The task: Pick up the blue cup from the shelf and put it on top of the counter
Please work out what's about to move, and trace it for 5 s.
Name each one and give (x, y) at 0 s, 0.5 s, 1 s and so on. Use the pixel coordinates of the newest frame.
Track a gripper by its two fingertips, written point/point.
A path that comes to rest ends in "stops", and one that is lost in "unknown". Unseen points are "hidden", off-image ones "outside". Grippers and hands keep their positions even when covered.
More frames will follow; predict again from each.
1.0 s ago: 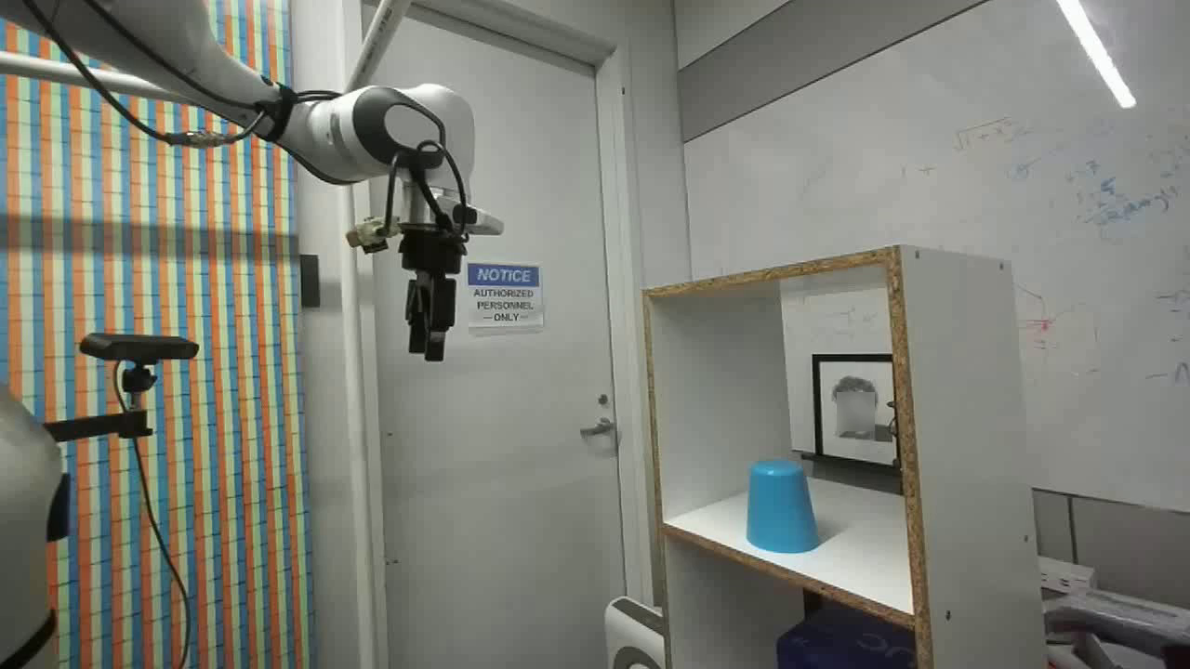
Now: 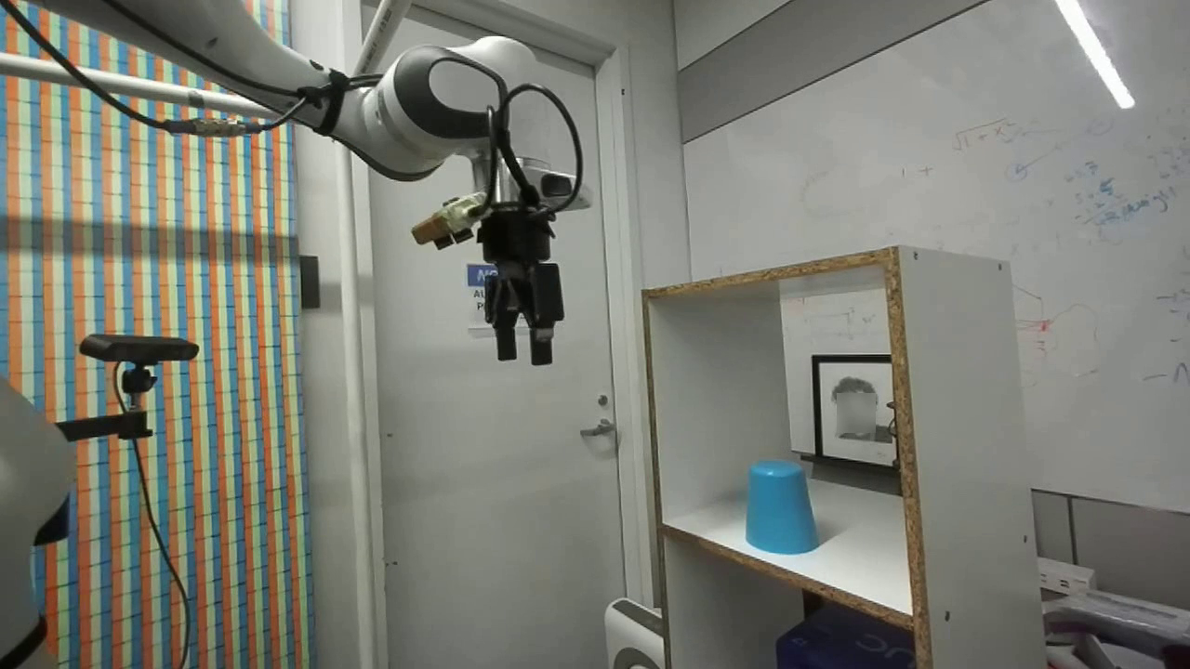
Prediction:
blue plastic cup: (781, 507) (781, 507) (781, 507) (781, 507) (781, 507) (726, 470) (664, 426) (592, 324) (623, 267) (708, 243) (753, 241)
gripper: (543, 363)/(510, 360) (649, 422)/(597, 415) (721, 472)/(663, 460) (782, 492)/(723, 473) (804, 497)/(749, 476) (796, 494)/(755, 478) (704, 441)/(670, 429) (603, 322)/(578, 320) (637, 202)/(614, 208) (741, 208)/(714, 213) (776, 216)/(745, 227)

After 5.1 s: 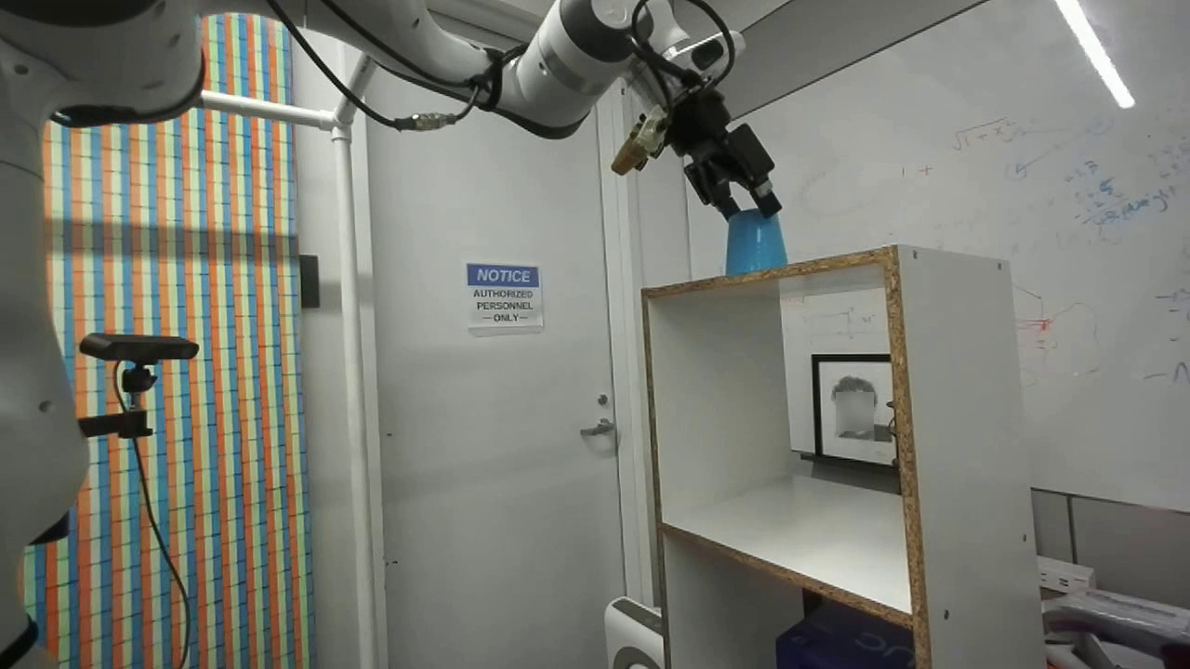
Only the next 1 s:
gripper: (776, 212)/(744, 224) (705, 206)/(677, 214) (552, 226)/(535, 236)

